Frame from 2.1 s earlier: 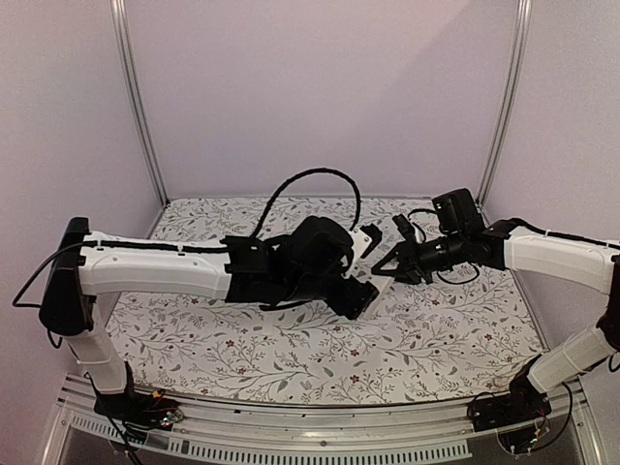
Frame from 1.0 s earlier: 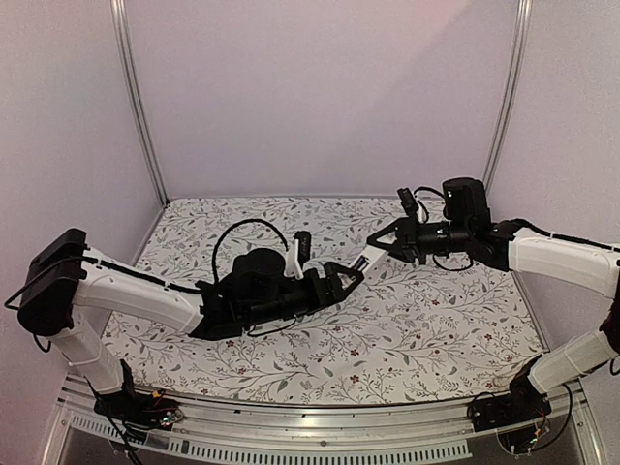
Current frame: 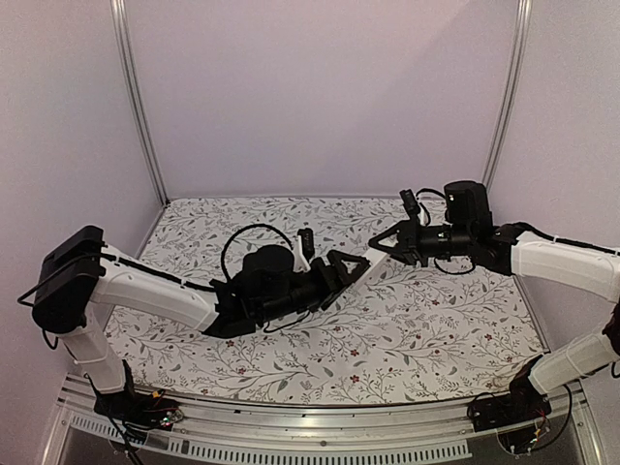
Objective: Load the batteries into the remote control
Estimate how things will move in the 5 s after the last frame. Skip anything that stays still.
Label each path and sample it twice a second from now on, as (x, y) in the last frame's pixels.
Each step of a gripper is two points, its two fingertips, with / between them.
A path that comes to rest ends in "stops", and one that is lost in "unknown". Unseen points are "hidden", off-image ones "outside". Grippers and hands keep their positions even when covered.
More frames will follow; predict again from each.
left gripper: (369, 262)/(367, 267) (367, 258)/(365, 264) (365, 258)/(364, 263) (365, 258)/(364, 263) (361, 259)/(360, 263) (359, 253)/(358, 257) (363, 252)/(362, 257) (368, 254)/(366, 264) (369, 256)/(367, 268) (368, 260)/(367, 268) (368, 261)/(367, 268)

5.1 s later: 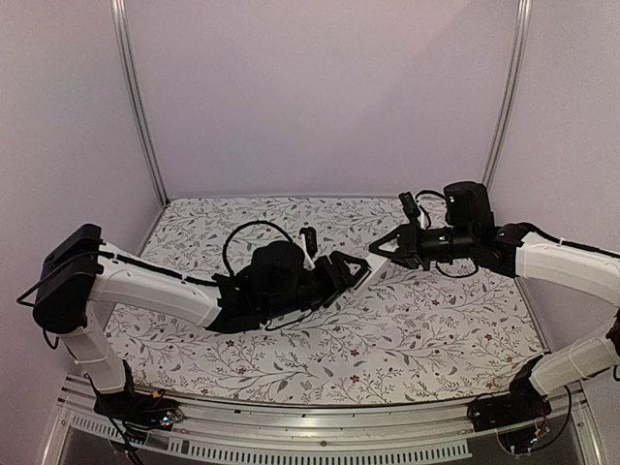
white remote control: (374, 264) (376, 262) (376, 259) (376, 256) (379, 254) (383, 255) (383, 255) (395, 259) (400, 264) stops
dark purple battery: (360, 276) (361, 274) (361, 271) (361, 270) (363, 268) (367, 268) (368, 268) (378, 271) (386, 277) stops
left gripper: (368, 262)/(367, 268) (369, 261)/(368, 266) (370, 257)/(368, 264) (366, 256)/(365, 262) (363, 254)/(362, 259) (372, 270)/(368, 276) (370, 273)/(366, 280) (313, 242)/(309, 248) (304, 271)/(297, 277) (306, 278)/(299, 284) (302, 284)/(294, 290)
right gripper: (369, 248)/(377, 250) (370, 245)/(378, 247) (371, 241)/(379, 243) (371, 239)/(378, 241) (373, 238)/(381, 240) (374, 240)/(382, 242) (374, 240)/(382, 242) (391, 243)/(398, 245) (397, 249)/(405, 251) stops

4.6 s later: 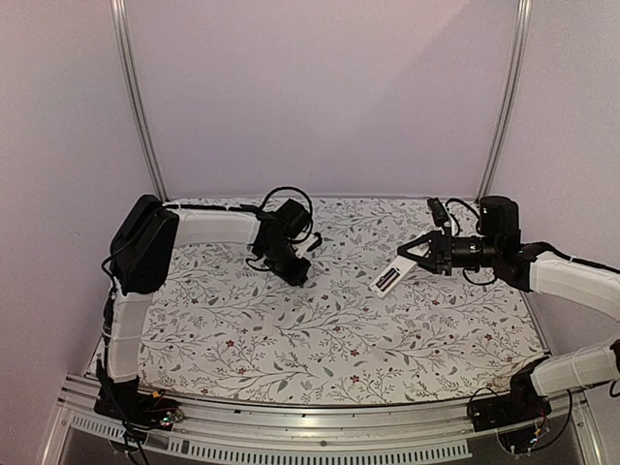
white remote control: (401, 264) (397, 267) (382, 272) (363, 269) (359, 268) (359, 268) (357, 269) (356, 270) (354, 276) (349, 288) (346, 295)
dark purple battery: (386, 278) (381, 278) (365, 284) (347, 280) (344, 278) hidden hidden hidden hidden (330, 308) hidden
dark purple battery: (303, 283) hidden (311, 253) (333, 268) (346, 279) hidden hidden hidden (341, 287) (336, 303) hidden
left gripper: (306, 280)/(299, 286) (300, 285)/(293, 292) (311, 255)/(307, 261) (334, 270)/(329, 277) (348, 274)/(342, 284) (350, 274)/(342, 284) (351, 275)/(343, 286) (350, 277)/(342, 288) (342, 287)/(336, 295) (329, 309)/(329, 316) (327, 321)/(330, 328)
right gripper: (397, 251)/(405, 253) (392, 252)/(400, 254) (376, 259)/(384, 261) (358, 254)/(366, 256) (354, 254)/(361, 256) (352, 254)/(359, 256) (351, 255)/(358, 257) (350, 255)/(358, 257) (347, 260)/(354, 262) (341, 270)/(349, 272) (335, 277)/(343, 279)

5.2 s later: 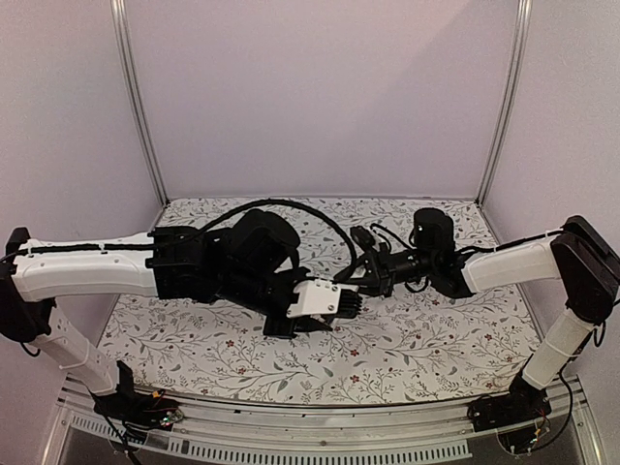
white remote control: (345, 295) (345, 297) (345, 297) (344, 298) (344, 300) (345, 301) (346, 302) (347, 300) (352, 291) (355, 286) (356, 286)
dark purple battery: hidden hidden hidden hidden hidden hidden hidden (329, 317) (336, 309) (340, 305) (341, 305)
dark purple battery: hidden hidden hidden hidden hidden hidden hidden (333, 319) (340, 311) (344, 307) (345, 307)
left gripper: (330, 323)/(332, 329) (332, 322)/(333, 329) (332, 322)/(333, 329) (331, 326)/(331, 334) (331, 326)/(331, 334) (334, 325)/(333, 333) (333, 320)/(332, 327) (331, 312)/(328, 319) (332, 313)/(331, 319) (336, 309)/(334, 315) (343, 306)/(340, 311)
right gripper: (333, 279)/(341, 281) (334, 280)/(342, 282) (334, 282)/(342, 284) (333, 283)/(340, 285) (332, 285)/(340, 287) (334, 287)/(341, 289) (337, 284)/(344, 286) (339, 278)/(347, 280) (341, 274)/(349, 276) stops

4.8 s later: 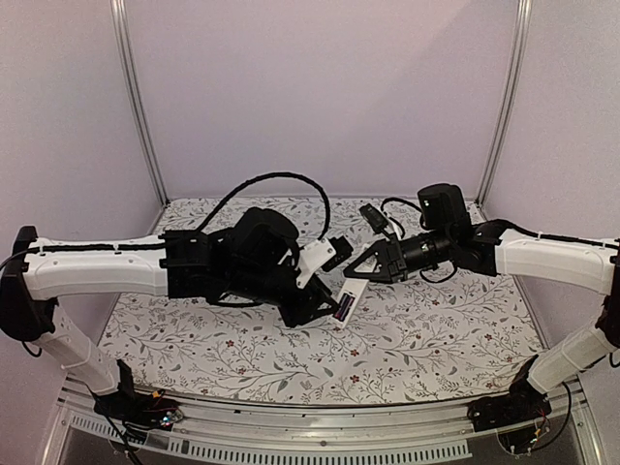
white remote control: (356, 286) (356, 286) (364, 281) (370, 291) (368, 294) (365, 293) (362, 302) (336, 335) (328, 340) stops
dark purple battery: (341, 305) (342, 304) (350, 297) (357, 305) hidden hidden hidden hidden hidden (310, 339) (310, 339)
dark purple battery: (345, 307) (346, 306) (354, 299) (361, 307) hidden hidden hidden hidden hidden (311, 343) (311, 343)
left gripper: (338, 305)/(336, 310) (348, 306)/(345, 313) (335, 297)/(332, 303) (321, 309)/(319, 314) (341, 310)/(341, 320) (356, 303)/(361, 317) (346, 310)/(351, 322) (319, 335)/(322, 347) (302, 332)/(305, 346) (276, 326)/(279, 338) (266, 327)/(269, 339)
right gripper: (344, 272)/(352, 274) (344, 272)/(352, 274) (355, 266)/(363, 268) (363, 277)/(371, 279) (359, 280)/(367, 281) (355, 279)/(365, 283) (363, 278)/(381, 294) (385, 274)/(397, 288) stops

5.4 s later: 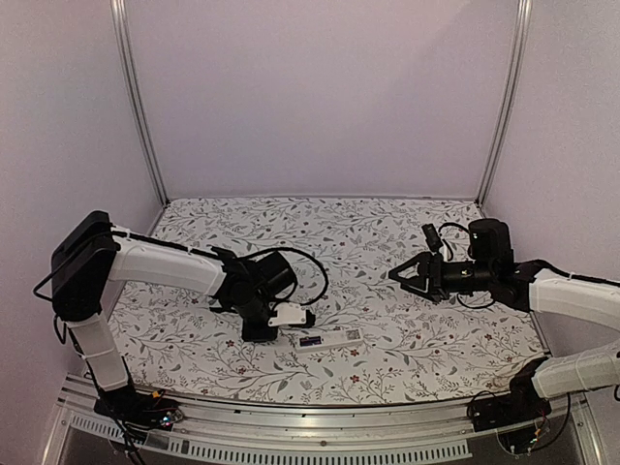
white battery cover: hidden hidden hidden hidden (324, 318) (323, 320) (320, 326) (320, 327) (322, 325) (314, 370) (309, 411)
left gripper: (270, 325)/(271, 338) (270, 326)/(272, 336) (286, 308)/(288, 315) (299, 308)/(298, 315) (310, 313)/(307, 320) (317, 316)/(313, 323) (319, 317)/(315, 324) (315, 308)/(309, 324) (296, 295)/(294, 329) (303, 337)/(296, 363) (306, 368)/(296, 394)
right gripper: (388, 275)/(400, 287) (388, 275)/(400, 286) (386, 274)/(399, 283) (377, 275)/(388, 294) (367, 278)/(374, 309) (352, 291)/(357, 326) (336, 313)/(336, 331) (328, 322)/(327, 331) (331, 319)/(334, 325) (336, 330)/(338, 335) (349, 328)/(351, 333)

